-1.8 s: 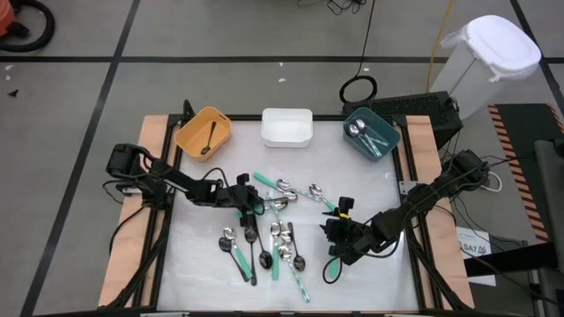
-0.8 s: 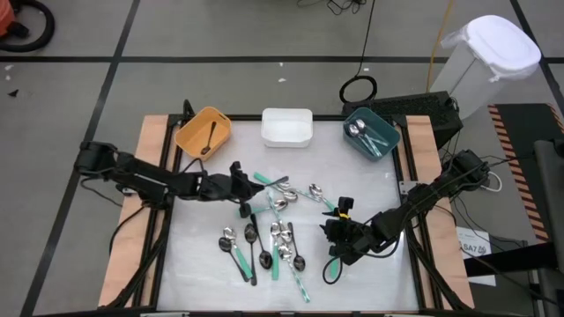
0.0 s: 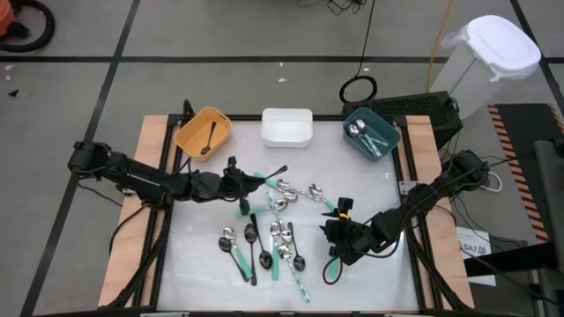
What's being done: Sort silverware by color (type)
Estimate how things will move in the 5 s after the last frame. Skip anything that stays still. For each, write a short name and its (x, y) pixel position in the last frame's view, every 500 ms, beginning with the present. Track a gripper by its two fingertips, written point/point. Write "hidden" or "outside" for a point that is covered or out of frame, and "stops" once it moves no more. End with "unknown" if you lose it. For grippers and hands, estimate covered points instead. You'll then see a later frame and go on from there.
black spoon: (268, 177) (253, 152) (230, 129) (212, 119) (203, 124) (206, 130) (209, 135) stops
robot's left gripper: (265, 180)/(266, 181) (250, 152)/(250, 153) (228, 132)/(228, 132) (207, 126)/(207, 126) (200, 131)/(201, 131) (199, 131)/(199, 131) (201, 135)/(202, 135) (200, 134)/(204, 136) (218, 141)/(222, 143) (234, 165)/(236, 168) (239, 179)/(242, 183)
robot's right gripper: (320, 225)/(322, 214) (320, 226)/(321, 215) (319, 226)/(321, 215) (319, 227)/(321, 216) (318, 228)/(320, 217) (318, 227)/(320, 216) (318, 227)/(320, 216) (318, 227)/(320, 216) (318, 227)/(320, 216) (310, 236)/(311, 225) (300, 244)/(299, 232)

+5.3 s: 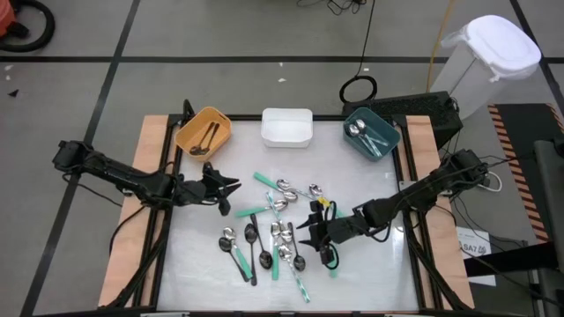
black spoon: (295, 249) (295, 249) (295, 249) (295, 249) (295, 249) (295, 249) (294, 249) (294, 250) (295, 250) (290, 250) (278, 246)
robot's right gripper: (298, 241)/(296, 229) (298, 251)/(294, 240) (296, 258)/(291, 253) (298, 258)/(291, 254) (299, 253)/(292, 250) (300, 248)/(295, 247) (305, 246)/(303, 245) (306, 246)/(305, 245) (309, 249)/(309, 249) (306, 251)/(306, 251) (292, 240)/(292, 240)

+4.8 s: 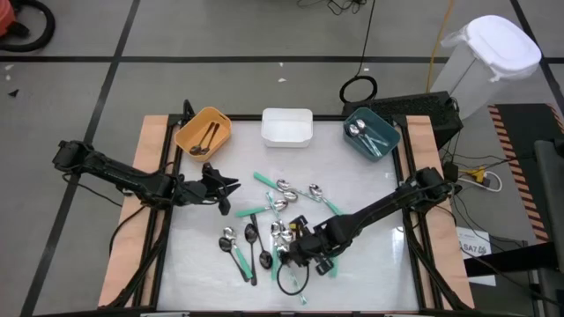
black spoon: (285, 250) (270, 242) (266, 227) (262, 212) (256, 203) (250, 204) (248, 206) (249, 210) (251, 212) stops
robot's left gripper: (239, 181)/(241, 185) (239, 183)/(241, 187) (241, 186)/(243, 190) (244, 193)/(246, 198) (253, 195)/(255, 205) (254, 194)/(257, 207) (258, 199)/(260, 213) (259, 208)/(260, 212) (259, 211)/(259, 211) stops
robot's right gripper: (299, 249)/(299, 249) (281, 240)/(281, 240) (265, 209)/(265, 209) (258, 199)/(258, 199) (256, 197)/(256, 196) (251, 198)/(251, 198) (247, 203)/(247, 203) (246, 207)/(246, 207) (250, 212)/(251, 210) (246, 215)/(247, 207) (245, 207)/(246, 206)

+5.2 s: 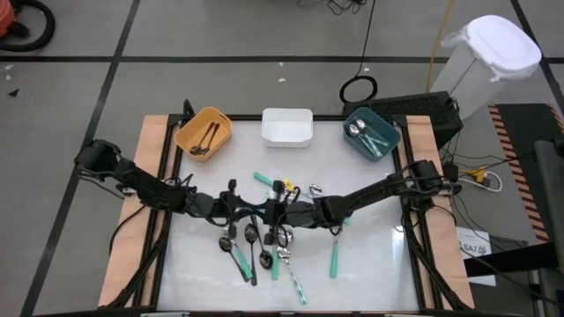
black spoon: (254, 208) (259, 198) (263, 192) (264, 193) (264, 194) (264, 196) (256, 195) (243, 180) (234, 152) (227, 129) (250, 168)
robot's left gripper: (259, 209)/(259, 212) (256, 196)/(259, 207) (260, 189)/(265, 200) (264, 184)/(272, 193) (265, 188)/(268, 190) (266, 190)/(266, 191) (258, 189)/(259, 190) (248, 179)/(249, 180) (231, 153)/(232, 154) (222, 144)/(223, 144) (258, 170)/(258, 172)
robot's right gripper: (248, 205)/(248, 205) (259, 192)/(259, 192) (263, 188)/(263, 188) (263, 191)/(263, 190) (263, 192)/(263, 192) (263, 195)/(264, 193) (270, 204)/(273, 198) (281, 225)/(281, 219) (290, 232)/(290, 225) (292, 231)/(292, 225) (274, 218)/(275, 212)

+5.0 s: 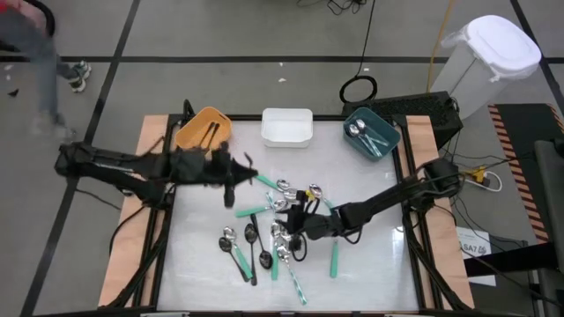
black spoon: (250, 168) (274, 199) (280, 203) (285, 206) (291, 205) (295, 206) (296, 213) stops
robot's left gripper: (258, 170)/(258, 172) (280, 199)/(280, 200) (292, 203)/(293, 204) (292, 206)/(293, 211) (282, 212)/(285, 226) (297, 209)/(295, 220) (296, 205)/(293, 213) (292, 207)/(290, 211) (291, 207)/(288, 210) (291, 203)/(289, 205) (291, 203)/(290, 204)
robot's right gripper: (274, 218)/(275, 212) (274, 210)/(278, 199) (281, 210)/(285, 202) (289, 205)/(289, 205) (310, 205)/(310, 205) (308, 213)/(308, 213) (308, 219)/(308, 219) (306, 223)/(306, 223) stops

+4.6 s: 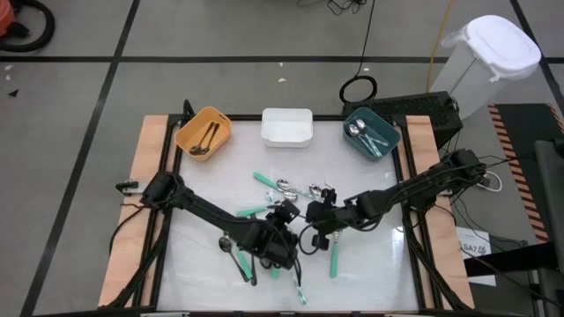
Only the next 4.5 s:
black spoon: (293, 213) (291, 212) (290, 212) (289, 212) (282, 197) (254, 165) (227, 141) (216, 126) (213, 124) (210, 129)
robot's left gripper: (291, 203)/(289, 204) (291, 202)/(289, 204) (293, 199)/(291, 201) (292, 202)/(292, 202) (278, 192)/(278, 193) (249, 158)/(249, 158) (221, 141)/(221, 141) (214, 131)/(214, 131) (211, 128)/(211, 128) (210, 133)/(210, 133)

